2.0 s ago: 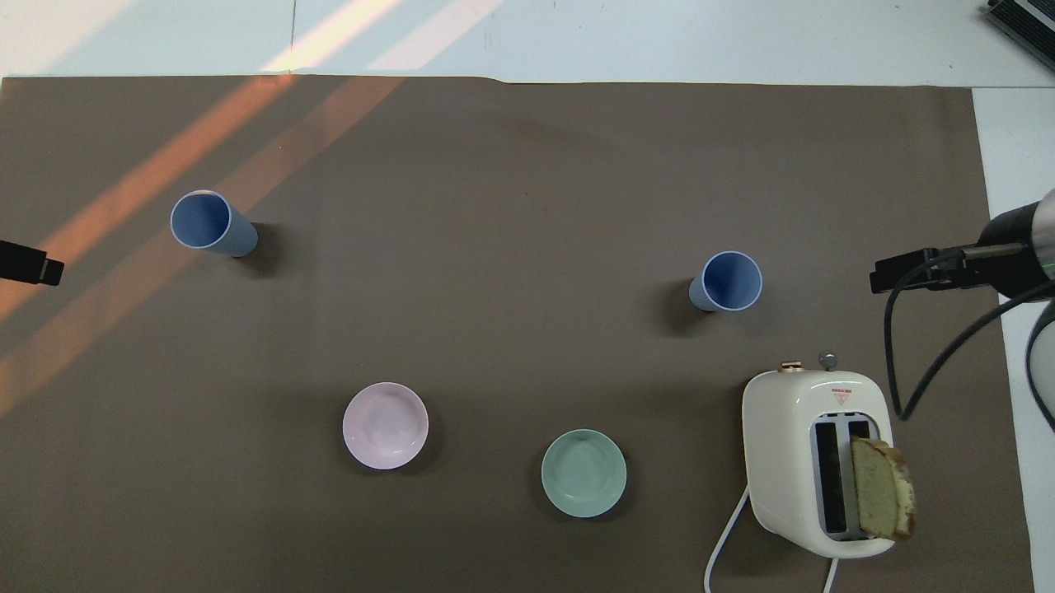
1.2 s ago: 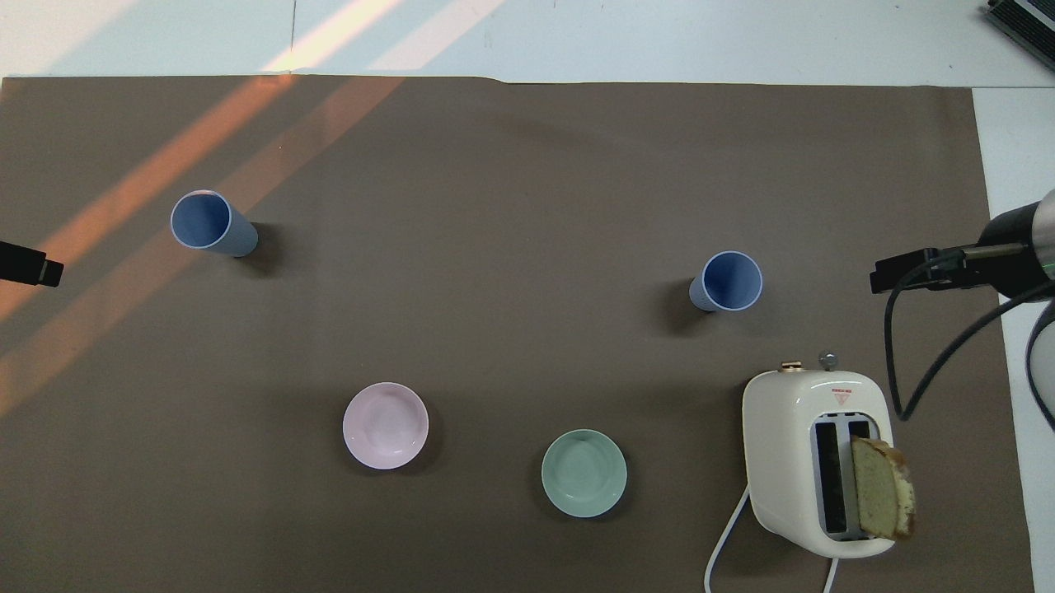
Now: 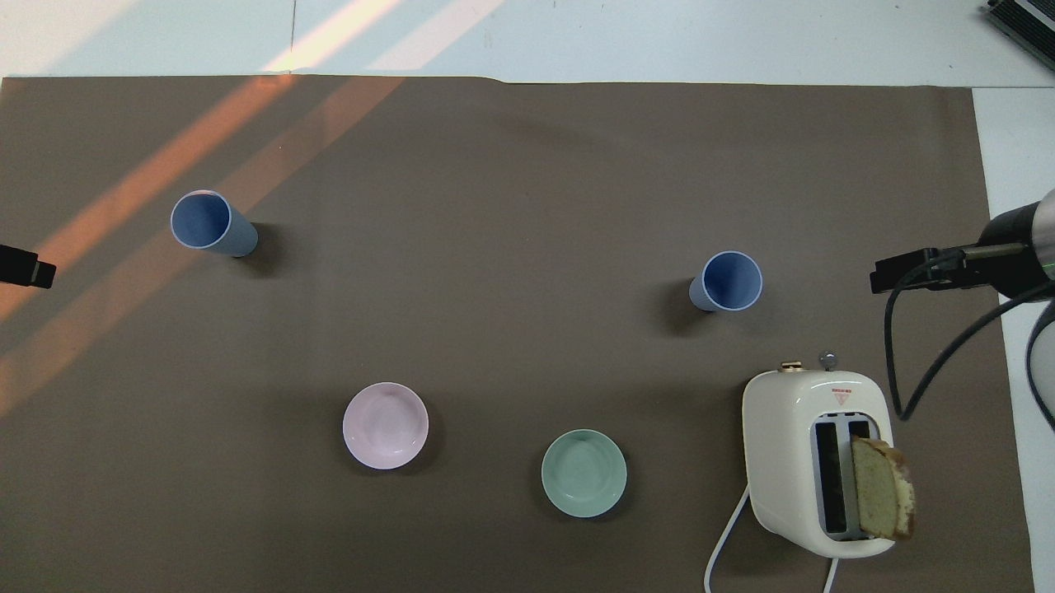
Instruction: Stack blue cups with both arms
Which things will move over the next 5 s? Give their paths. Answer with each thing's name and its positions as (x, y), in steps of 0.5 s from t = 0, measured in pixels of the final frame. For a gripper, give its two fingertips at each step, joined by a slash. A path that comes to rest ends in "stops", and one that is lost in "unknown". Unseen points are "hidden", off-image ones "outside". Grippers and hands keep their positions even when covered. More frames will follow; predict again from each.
robot's left gripper: (39, 275)/outside (39, 275)/outside (39, 275)/outside (44, 278)/outside (53, 281)/outside (69, 233)/outside (113, 178)/(33, 166) (176, 196)/(110, 187) (197, 220)/(138, 213) (200, 239)/(180, 236) (191, 219)/(189, 219)

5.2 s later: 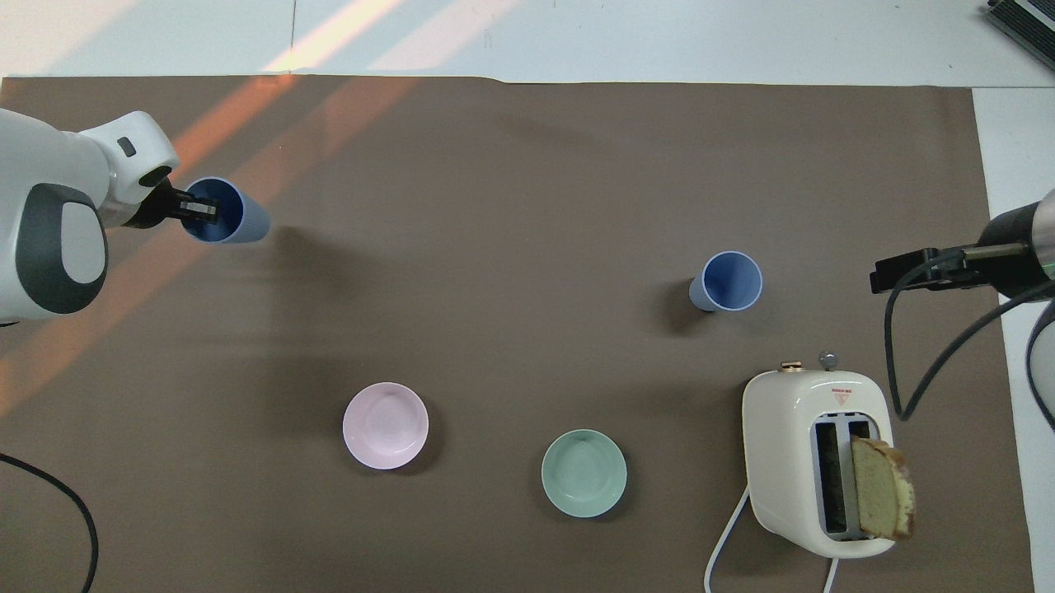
blue cup: (224, 212) (364, 244) (448, 289) (467, 306) stops
robot's left gripper: (211, 212)/(209, 212) (349, 246)/(347, 246) (436, 295)/(434, 295) (459, 302)/(426, 298) (439, 275)/(376, 272) (250, 232)/(172, 225) (125, 222)/(34, 214) (107, 231)/(18, 226) (112, 250)/(25, 246) (107, 256)/(19, 252) (107, 256)/(18, 252)
robot's right gripper: (966, 278)/(881, 282) (966, 278)/(881, 282) (966, 278)/(881, 282) (966, 278)/(881, 282) (961, 278)/(877, 282) (957, 276)/(873, 281) (889, 278)/(814, 285) (828, 273)/(766, 279) (798, 277)/(740, 283) (776, 282)/(750, 284) (770, 272)/(767, 272)

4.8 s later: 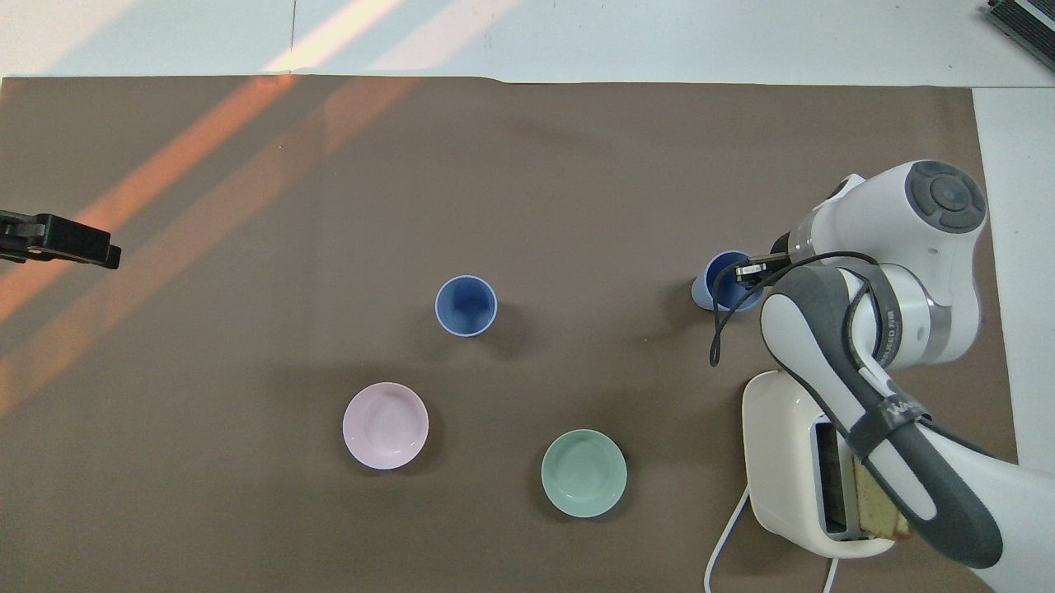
blue cup: (729, 282) (694, 257) (576, 269) (455, 301) (454, 299) (460, 312) (467, 301) stops
robot's right gripper: (764, 279)/(761, 279) (755, 257)/(751, 256) (597, 281)/(594, 281) (505, 302)/(502, 301) (505, 298)/(501, 297) (511, 310)/(508, 310) (534, 308)/(490, 301) (684, 275)/(605, 261) (913, 251)/(822, 259) (962, 249)/(871, 253) (963, 250)/(872, 254)

